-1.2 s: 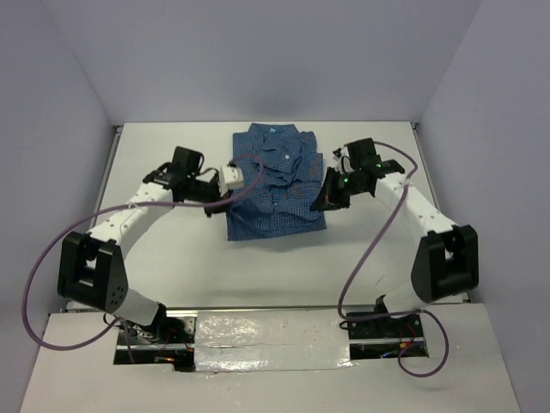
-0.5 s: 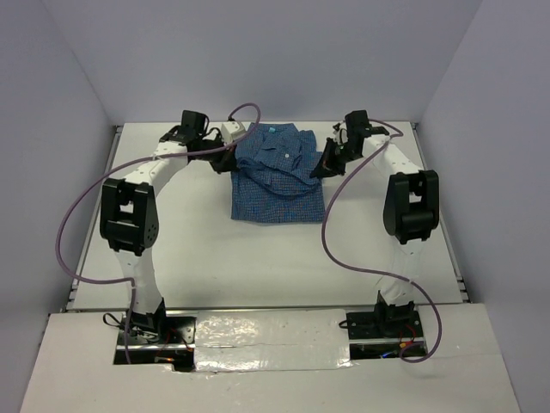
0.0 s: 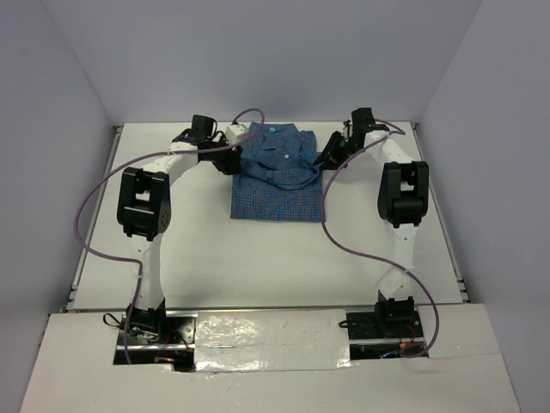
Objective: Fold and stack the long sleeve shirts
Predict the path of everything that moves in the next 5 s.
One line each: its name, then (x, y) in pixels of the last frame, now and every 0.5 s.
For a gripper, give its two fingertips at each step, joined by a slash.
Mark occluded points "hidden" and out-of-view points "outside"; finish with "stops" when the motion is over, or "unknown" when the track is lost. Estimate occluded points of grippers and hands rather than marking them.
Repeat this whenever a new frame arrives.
blue checked long sleeve shirt: (277, 174) (277, 173) (277, 173) (276, 173) (277, 171) (279, 171) (279, 172) (280, 173) (269, 228) (275, 235) (280, 222)
robot's left gripper: (237, 165)/(241, 171) (226, 138)/(237, 144) (234, 166)/(242, 172) (230, 200)/(242, 205) (230, 178)/(242, 187) (234, 202)/(233, 225) (238, 192)/(236, 213) (237, 210)/(237, 210) (216, 256)/(216, 256) (226, 216)/(226, 216) (240, 191)/(240, 191)
robot's right gripper: (314, 163)/(319, 168) (333, 153)/(339, 157) (282, 169)/(282, 169) (282, 167)/(282, 167) (295, 143)/(299, 146) (312, 198)/(327, 206) (307, 211)/(318, 218) (314, 218)/(314, 218) (311, 273)/(311, 273) (321, 233)/(321, 233) (324, 201)/(324, 201)

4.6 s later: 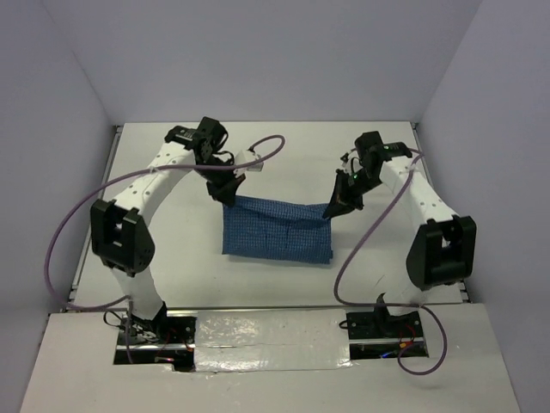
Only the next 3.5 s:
blue checked long sleeve shirt: (278, 231) (281, 219) (283, 212) (283, 212) (254, 207) (217, 200) (205, 197) (205, 197)
robot's left gripper: (233, 204)/(233, 204) (242, 192)/(242, 192) (226, 160)/(245, 170) (245, 192)/(258, 199) (226, 198)/(240, 202) (159, 190)/(175, 190) (124, 140)/(151, 143) (93, 233)/(123, 227)
robot's right gripper: (325, 217)/(325, 217) (324, 197)/(324, 197) (326, 162)/(336, 169) (322, 195)/(328, 198) (302, 208)/(307, 210) (274, 173)/(287, 179) (342, 158)/(362, 167) (353, 193)/(374, 203)

